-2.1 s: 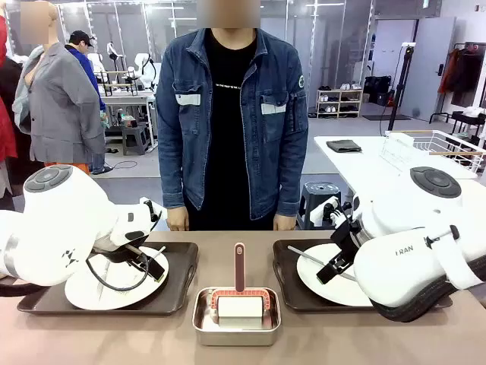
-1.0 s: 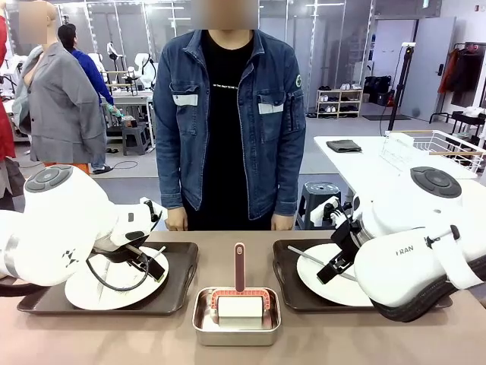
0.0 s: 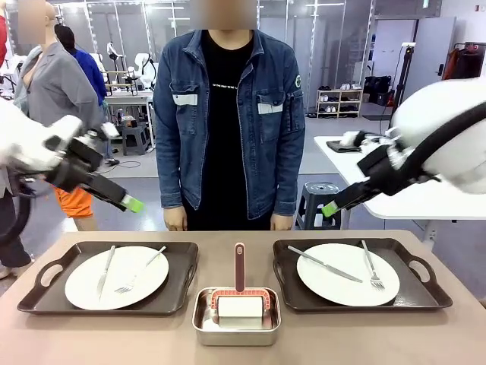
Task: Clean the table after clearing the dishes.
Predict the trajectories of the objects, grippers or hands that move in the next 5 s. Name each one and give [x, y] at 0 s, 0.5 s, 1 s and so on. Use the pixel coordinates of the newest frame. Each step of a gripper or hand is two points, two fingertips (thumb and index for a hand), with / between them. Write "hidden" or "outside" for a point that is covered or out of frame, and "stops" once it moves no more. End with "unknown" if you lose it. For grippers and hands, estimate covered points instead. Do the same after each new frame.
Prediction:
dark brown tray: [361, 275] [361, 275] [361, 275] [361, 275] [361, 275] [361, 275] [358, 272] [347, 261] [325, 222] [339, 203] [353, 184]
white plate: [348, 275] [348, 275] [348, 275] [348, 275] [348, 275] [348, 275] [346, 272] [339, 260] [324, 221] [339, 202] [354, 183]
silver knife: [325, 264] [325, 264] [325, 264] [325, 264] [325, 264] [325, 264] [324, 263] [319, 255] [308, 221] [327, 203] [346, 185]
silver fork: [372, 266] [372, 266] [372, 266] [372, 266] [372, 266] [372, 266] [369, 263] [358, 250] [332, 210] [342, 193] [353, 176]
hand on the left: [186, 229]/[181, 235] [186, 229]/[180, 235] [186, 229]/[180, 235] [185, 229]/[180, 235] [217, 234]/[212, 243] [248, 239]/[245, 250] [268, 243]/[265, 255] [270, 242]/[266, 252] [268, 228]/[260, 230] [296, 208]/[290, 211] [324, 187]/[319, 193]
hand on the right: [272, 228]/[277, 235] [271, 228]/[276, 235] [271, 228]/[276, 235] [270, 228]/[275, 235] [320, 228]/[327, 235] [370, 228]/[379, 234] [392, 231]/[404, 236] [368, 230]/[382, 231] [326, 195]/[336, 194] outside outside
robot's left gripper: [138, 209]/[128, 206] [47, 202]/[57, 212] outside outside stops
robot's right gripper: [347, 207]/[328, 211] [417, 218]/[424, 202] outside outside outside outside outside outside outside outside [443, 197]/[441, 187]

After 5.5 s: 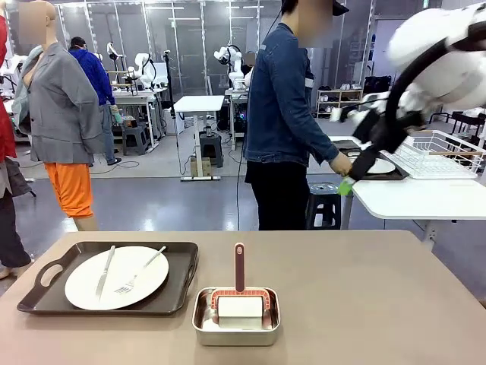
silver knife: [364, 167] [368, 167] [368, 167] [364, 148] [359, 125] hidden hidden hidden hidden hidden hidden
pink lint roller: [240, 289] [240, 289] [240, 289] [240, 289] [240, 289] [240, 289] [240, 289] [240, 289] [240, 291] [241, 292] [260, 269]
dark grey cloth: [343, 145] hidden hidden hidden [368, 116] hidden hidden hidden hidden hidden hidden
hand on the left: [352, 167]/[348, 174] [360, 165]/[355, 172] [373, 161]/[369, 168] [371, 145]/[368, 151] [366, 125]/[363, 130] [356, 130]/[352, 136] outside outside outside outside outside
robot's right gripper: [347, 187]/[343, 192] [311, 210]/[305, 223] [320, 205]/[314, 216] [304, 208]/[299, 220] [268, 226]/[266, 241] [256, 241]/[257, 254] [243, 254]/[244, 267] [240, 263]/[241, 274] [240, 267]/[240, 275] [240, 270]/[240, 273] [241, 252]/[240, 255]

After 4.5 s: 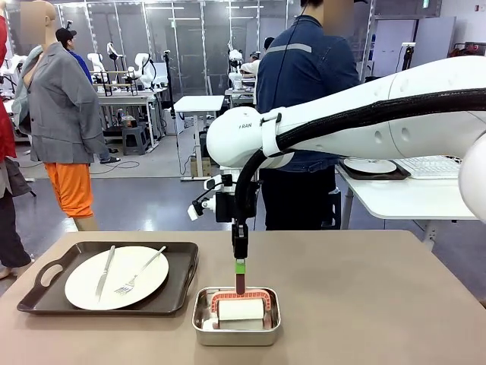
silver fork: [364, 160] [364, 160] [364, 160] [364, 160] hidden hidden [347, 138] [346, 138] [345, 139] [349, 138] [375, 135]
pink lint roller: [241, 292] [260, 269] [279, 247] [293, 236] [297, 244] [297, 255] [298, 266] [307, 271] [316, 277] [333, 282] [382, 283]
hand on the left: outside outside outside [365, 156]/[361, 163] outside outside [354, 128]/[352, 137] [355, 129]/[352, 138] [356, 129]/[353, 139] [361, 130]/[357, 139] [381, 127]/[378, 135]
robot's right gripper: [240, 270]/[240, 273] [241, 252]/[240, 255] [274, 209]/[269, 210] [314, 219]/[306, 217] [312, 219]/[305, 217] [315, 233]/[308, 229] [315, 252]/[309, 248] [317, 260]/[311, 255] [322, 268]/[316, 263] [353, 272]/[348, 267] [406, 272]/[400, 268]

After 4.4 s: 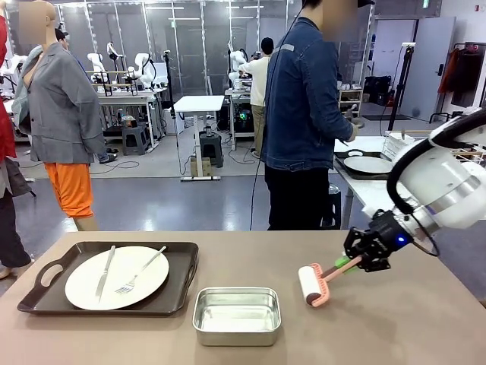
white plate: [370, 164] [370, 164] [370, 164] [370, 164] [370, 164] [370, 163] [367, 155] [366, 149] [366, 144] [366, 143] hidden
silver fork: [344, 139] [370, 135] [395, 132] [403, 137] [406, 141] [406, 141] [406, 141] hidden hidden hidden hidden
pink lint roller: [323, 281] [372, 283] [421, 285] [440, 272] [443, 253] [443, 258] [434, 250] [387, 212] [333, 188] [265, 227] [239, 263]
dark grey cloth: [355, 124] [361, 126] [367, 127] [359, 135] [349, 144] hidden [355, 125] [357, 128] [358, 131] hidden hidden
hand on the left: [357, 130]/[353, 139] [377, 128]/[374, 136] [396, 125]/[395, 133] [397, 135]/[398, 141] [388, 152]/[391, 157] [370, 163]/[371, 172] [368, 153]/[364, 160] [363, 144]/[360, 152] [359, 137]/[357, 145] outside outside
robot's right gripper: [343, 271]/[338, 266] [395, 272]/[389, 268] [445, 269]/[437, 266] [457, 254]/[449, 252] [463, 233]/[454, 232] [463, 237]/[454, 236] [463, 237]/[454, 236] [442, 208]/[434, 210] [344, 164]/[340, 170] [260, 211]/[259, 218] [242, 241]/[241, 249]

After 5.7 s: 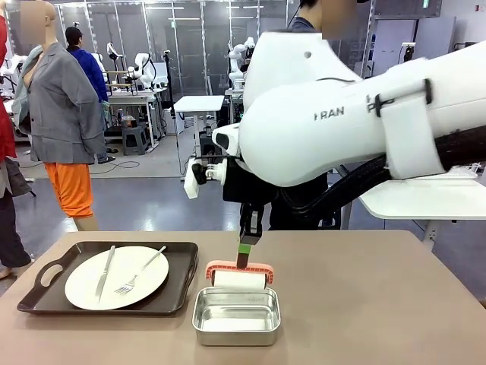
pink lint roller: [241, 264] [237, 274] [234, 284] [232, 293] stops
hand on the left: outside outside outside outside outside [282, 193]/[288, 200] [299, 191]/[306, 195] [299, 190]/[306, 194] [293, 190]/[299, 194] [286, 190]/[293, 194] [239, 198]/[237, 203]
hand on the right: outside outside outside outside outside outside outside outside outside [311, 176]/[311, 182] [299, 184]/[302, 189]
robot's right gripper: [243, 241]/[243, 249] [238, 259]/[237, 266] [232, 263]/[231, 269] [232, 274]/[231, 279] [233, 274]/[232, 281] [239, 254]/[237, 272] [241, 240]/[239, 261] [241, 239]/[239, 260] [241, 239]/[239, 260] [240, 237]/[236, 256] [262, 206]/[263, 204]

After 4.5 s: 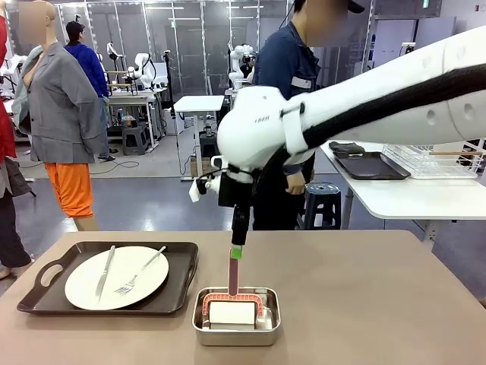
dark brown tray: [112, 278] [112, 278] [112, 278] [112, 278] [112, 278] [119, 273] [127, 265] [216, 222] [290, 179] [333, 156] [354, 159]
white plate: [117, 278] [117, 278] [117, 278] [117, 278] [117, 278] [123, 272] [131, 265] [218, 220] [290, 177] [334, 153] [358, 156]
silver knife: [105, 274] [105, 274] [105, 274] [105, 274] [105, 274] [111, 269] [118, 262] [204, 221] [281, 180] [332, 156] [358, 160]
silver fork: [139, 272] [139, 272] [139, 272] [139, 272] [139, 272] [145, 266] [152, 259] [232, 213] [292, 172] [330, 150] [354, 153]
hand on the left: [286, 190]/[293, 194] [239, 198]/[237, 203] [185, 201]/[182, 206] [178, 208]/[174, 213] [126, 209]/[115, 215] [101, 223]/[87, 230] [86, 240]/[71, 249] [157, 217]/[152, 227] [261, 186]/[253, 195] [332, 166]/[324, 174] [362, 168]/[354, 176]
hand on the right: [311, 176]/[311, 182] [299, 184]/[302, 189] [272, 198]/[274, 203] [263, 209]/[264, 214] [235, 211]/[234, 218] [216, 224]/[219, 230] [200, 239]/[208, 244] [248, 198]/[257, 201] [279, 163]/[286, 164] [302, 142]/[307, 143] outside
robot's left gripper: outside outside outside outside outside outside outside outside outside [67, 159]/[57, 160] [129, 209]/[122, 197]
robot's right gripper: [240, 237]/[236, 256] [262, 206]/[263, 204] [373, 227]/[391, 206] [475, 271]/outside outside outside stops

